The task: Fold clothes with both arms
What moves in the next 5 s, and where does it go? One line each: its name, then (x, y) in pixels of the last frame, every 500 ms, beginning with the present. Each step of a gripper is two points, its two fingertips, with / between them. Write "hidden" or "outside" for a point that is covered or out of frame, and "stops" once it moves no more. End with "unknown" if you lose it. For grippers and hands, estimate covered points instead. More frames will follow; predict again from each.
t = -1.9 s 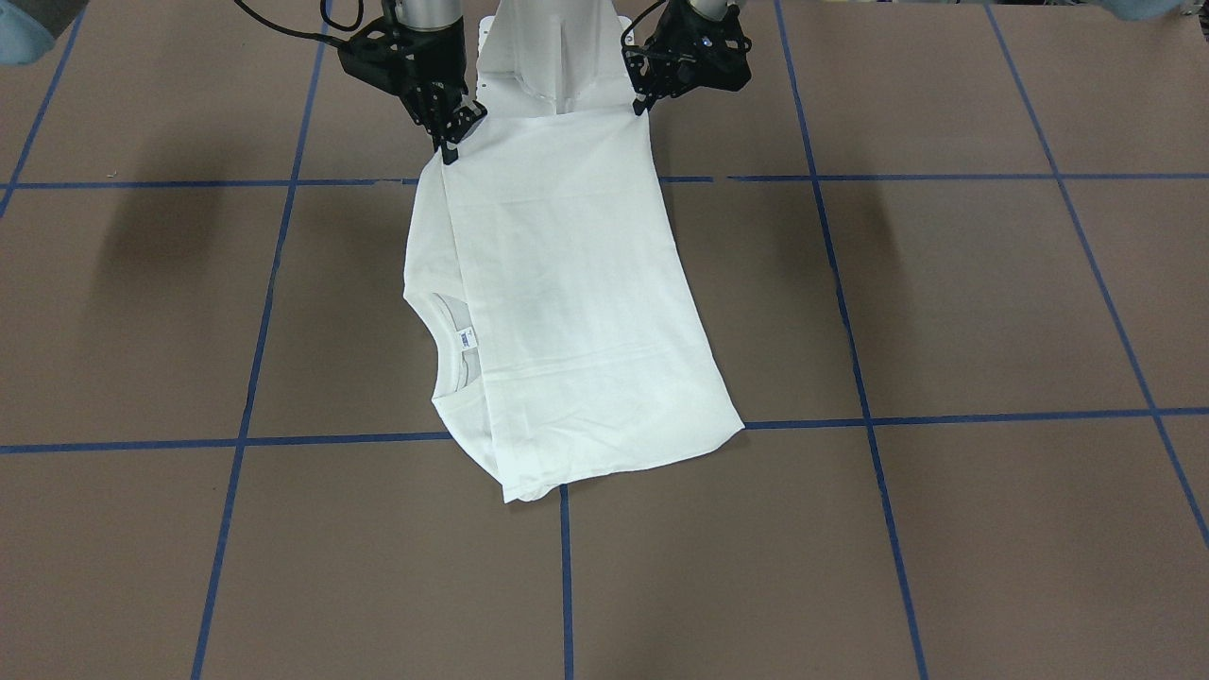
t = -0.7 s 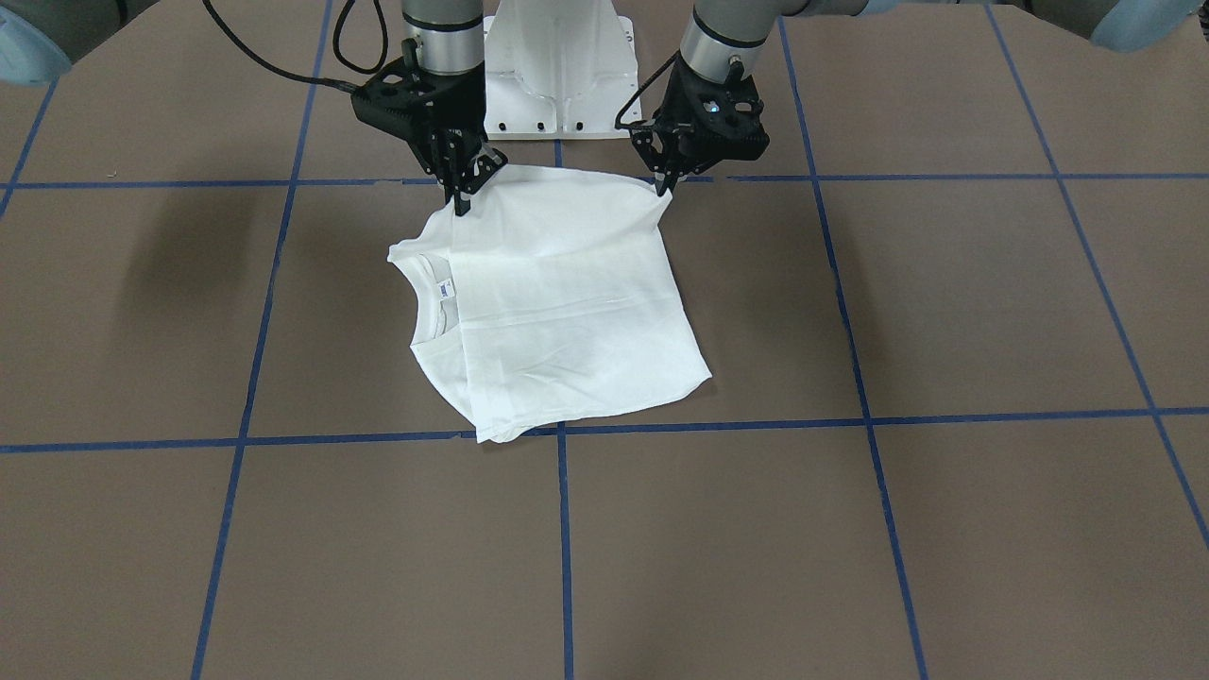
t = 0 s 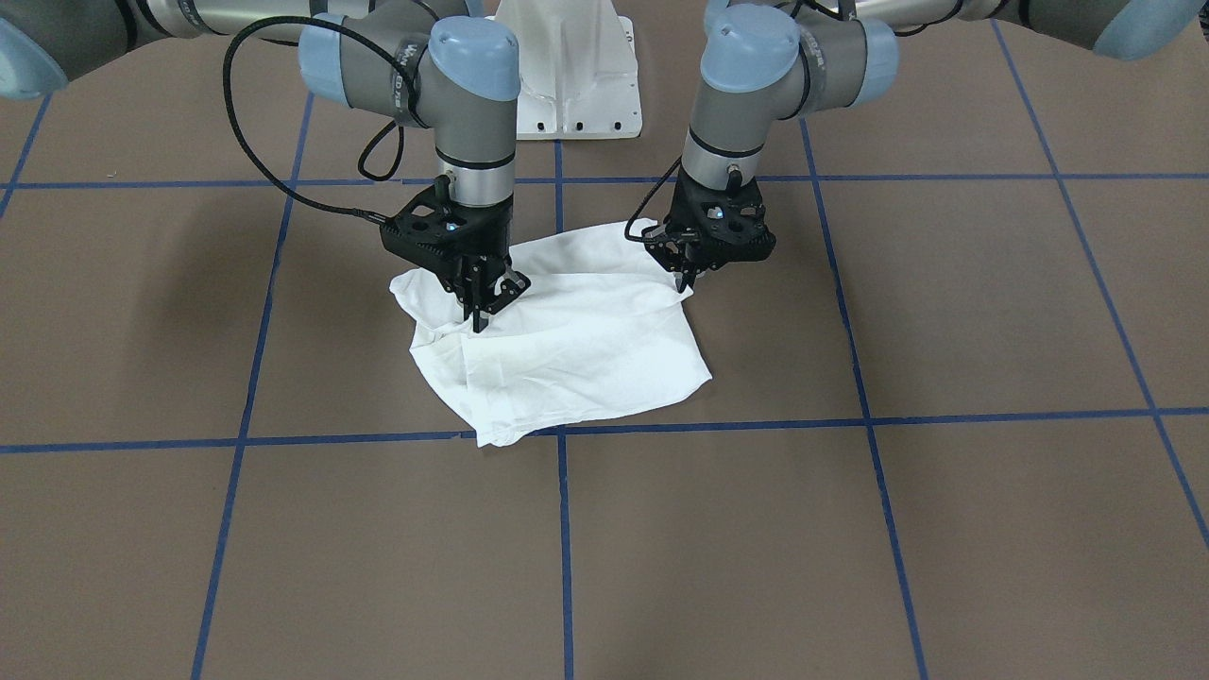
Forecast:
robot's left gripper: (684, 289)/(683, 289) (691, 319)/(690, 319) (700, 335)/(681, 335) (720, 321)/(653, 317) (715, 316)/(649, 311) (717, 312)/(651, 304) (720, 297)/(653, 286) (722, 296)/(655, 285) (728, 317)/(663, 310) (724, 342)/(658, 337) (702, 379)/(640, 368)
robot's right gripper: (477, 329)/(471, 326) (478, 368)/(472, 365) (496, 389)/(476, 380) (521, 380)/(459, 355) (515, 343)/(453, 325) (528, 338)/(462, 330) (536, 426)/(468, 413) (517, 516)/(441, 503) (510, 504)/(430, 496) (495, 488)/(416, 482) (491, 486)/(413, 480)

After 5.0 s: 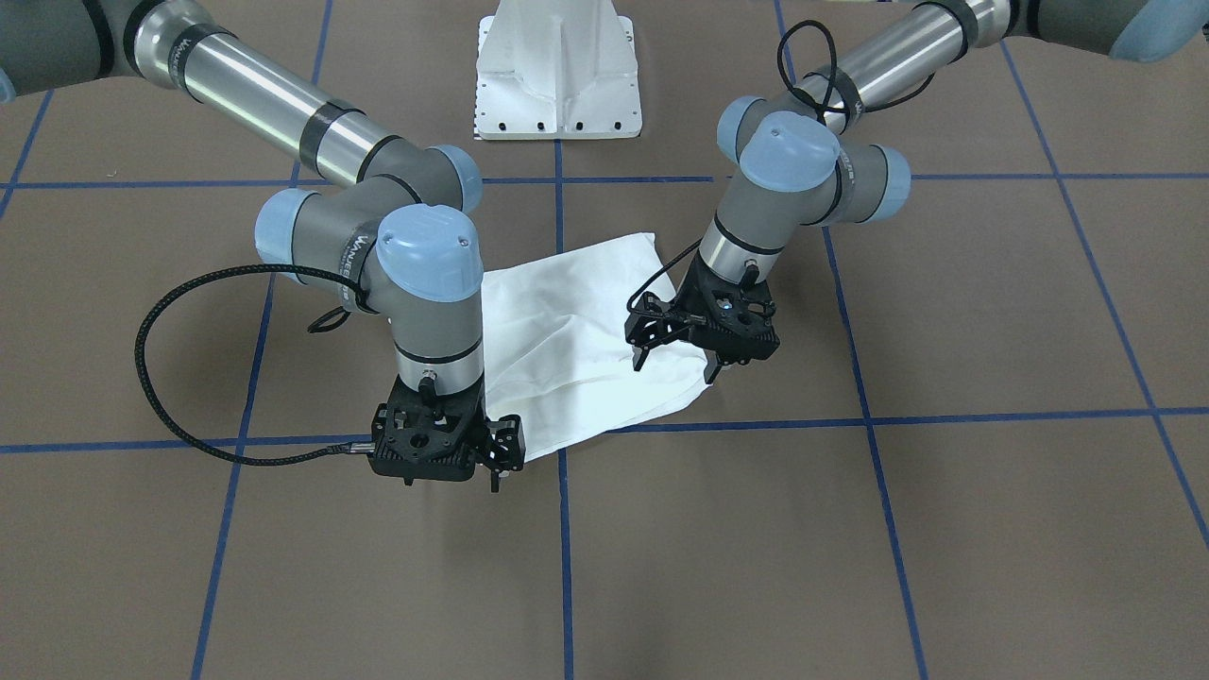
robot's left gripper: (703, 378)/(641, 367) (679, 384)/(627, 370) (670, 382)/(634, 369) (672, 380)/(641, 368) (656, 369)/(653, 368) (657, 365)/(656, 365) (678, 383)/(678, 382) (692, 400)/(691, 399) (720, 401)/(681, 391) (791, 378)/(722, 357) (957, 347)/(878, 318)
robot's right gripper: (492, 486)/(413, 480) (488, 483)/(410, 477) (485, 482)/(407, 476) (486, 481)/(408, 475) (487, 481)/(410, 475) (488, 481)/(411, 475) (490, 480)/(412, 474) (492, 477)/(416, 471) (497, 462)/(420, 457) (478, 393)/(399, 389) (320, 389)/(231, 400)

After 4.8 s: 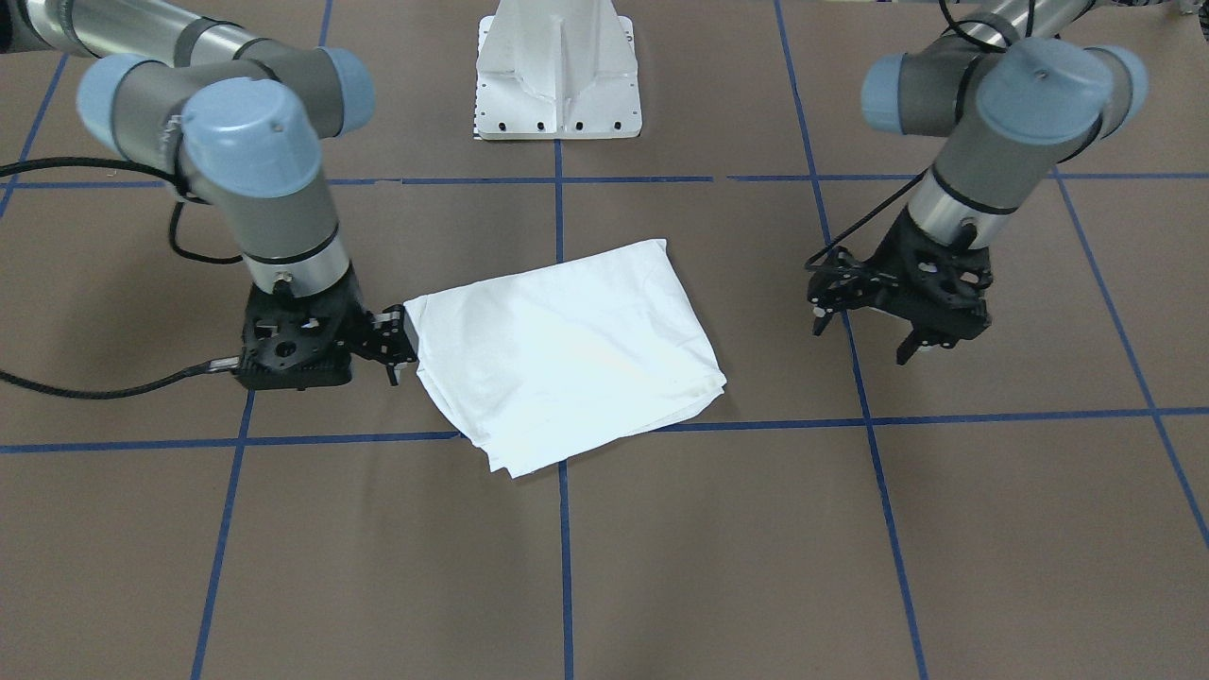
robot's left gripper: (891, 360)/(816, 333) (1093, 320)/(1010, 289) outside/(1144, 249) outside outside stops
robot's right gripper: (391, 380)/(307, 384) (134, 395)/(34, 420) outside outside outside outside outside outside stops

